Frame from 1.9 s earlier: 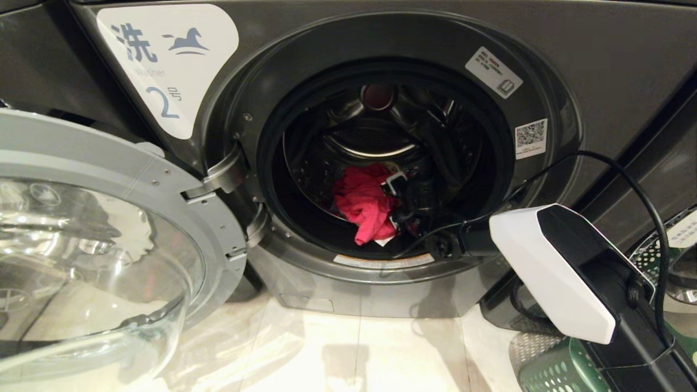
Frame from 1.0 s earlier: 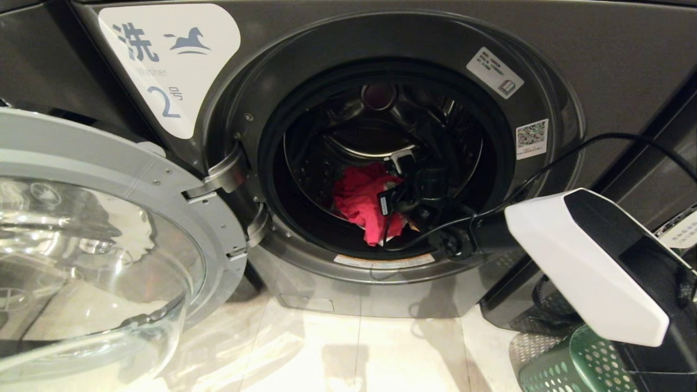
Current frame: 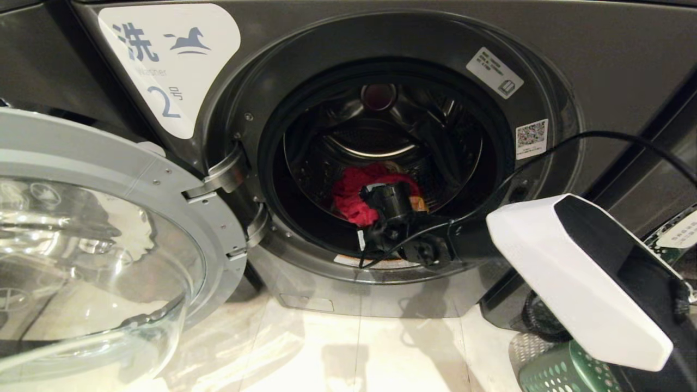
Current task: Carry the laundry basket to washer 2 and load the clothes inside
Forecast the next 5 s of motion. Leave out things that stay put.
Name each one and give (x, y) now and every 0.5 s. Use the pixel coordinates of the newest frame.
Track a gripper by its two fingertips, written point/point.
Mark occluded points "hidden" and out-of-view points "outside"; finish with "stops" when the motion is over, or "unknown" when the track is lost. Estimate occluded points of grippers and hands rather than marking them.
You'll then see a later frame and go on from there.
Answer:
robot's right gripper: (368, 228)/(370, 227) (374, 230)/(375, 229) (389, 204)/(390, 204) (399, 183)/(401, 183) (393, 172)/(395, 172) (382, 211)/(383, 211) (515, 311)/(518, 310) outside outside outside outside

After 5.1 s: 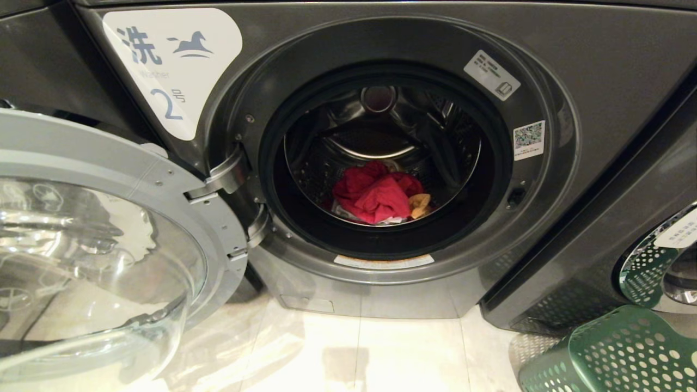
red garment: (377, 193) (376, 201) (376, 211) (374, 225) (374, 230) (374, 230) (374, 224) (372, 209) stops
yellow garment: (418, 205) (416, 212) (414, 222) (411, 234) (409, 240) (409, 240) (409, 232) (404, 215) stops
round glass washer door: (96, 250) (102, 253) (108, 256) (115, 261) (119, 264) (119, 264) (124, 256) (134, 225) stops

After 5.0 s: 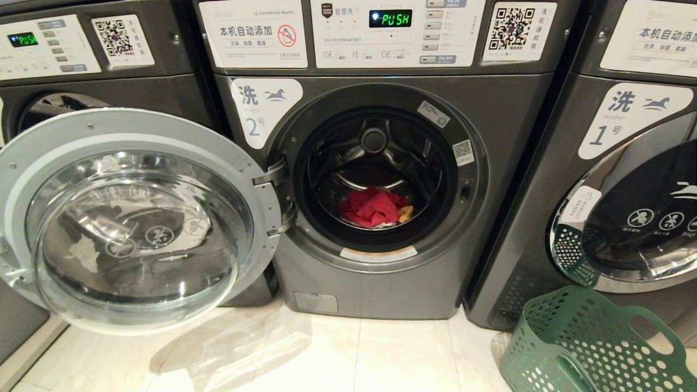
round glass washer door: (137, 220) (137, 220) (137, 220) (135, 219) (135, 219) (135, 221) (137, 226) (160, 246) (183, 267) (305, 259) (365, 231)
robot's left gripper: outside outside outside outside outside (20, 134)/(22, 134) (32, 157)/(34, 157) (32, 185)/(34, 184) (95, 227)/(96, 228) (176, 198)/(177, 199) (267, 154)/(269, 155)

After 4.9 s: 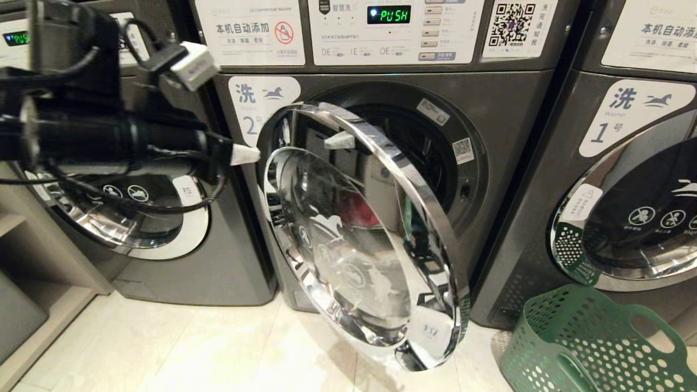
round glass washer door: (363, 235) (381, 207) (381, 200) (379, 187) (378, 179) stops
robot's left gripper: (255, 155)/(257, 156) (312, 138)/(314, 139) (267, 101)/(269, 101) (245, 82)/(247, 82) (190, 69)/(192, 69) (10, 187)/(12, 188) outside outside outside outside outside
robot's right gripper: outside (565, 256)/(566, 254) (464, 241)/(466, 240) (475, 219)/(476, 218) (471, 201)/(473, 200) (468, 191)/(470, 191) (482, 210)/(483, 209) (583, 356)/(585, 355) outside outside outside

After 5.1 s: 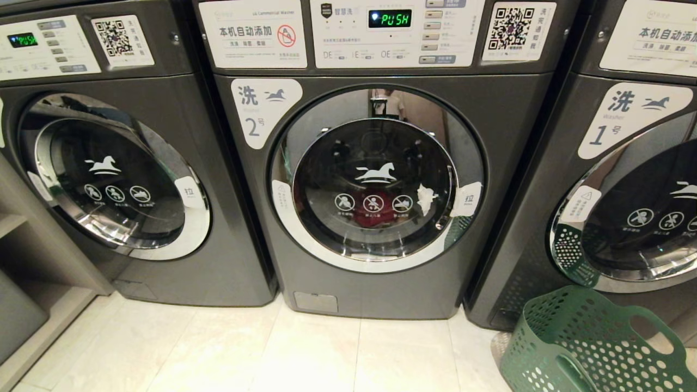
red garment: (372, 208) (373, 209) (374, 218) (374, 228) (374, 237) (375, 249) (375, 266) stops
round glass washer door: (378, 179) (378, 179) (379, 192) (379, 209) (378, 227) (378, 246) (377, 267) stops
robot's right gripper: outside outside outside outside outside outside outside outside (649, 200)/(651, 199) (483, 178)/(485, 176) (454, 170)/(456, 169)

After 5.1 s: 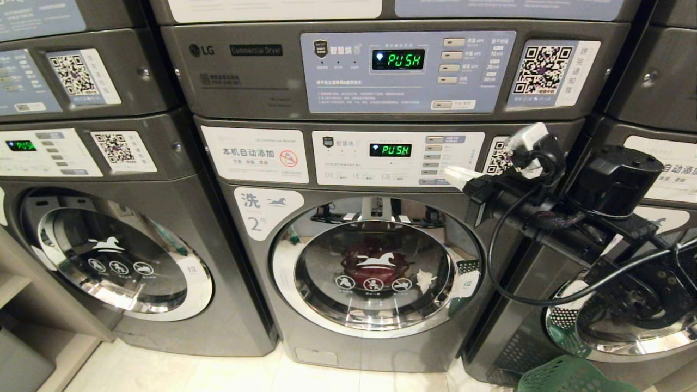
robot's right gripper: (448, 168)/(450, 167) (436, 164)/(438, 163) (433, 159)/(435, 158) (436, 158)/(438, 157) (444, 159)/(446, 158) (440, 160)/(441, 159) (435, 163)/(436, 163) (441, 163)/(442, 163) (444, 185)/(445, 184) (437, 183)/(439, 182) (431, 176)/(433, 176)

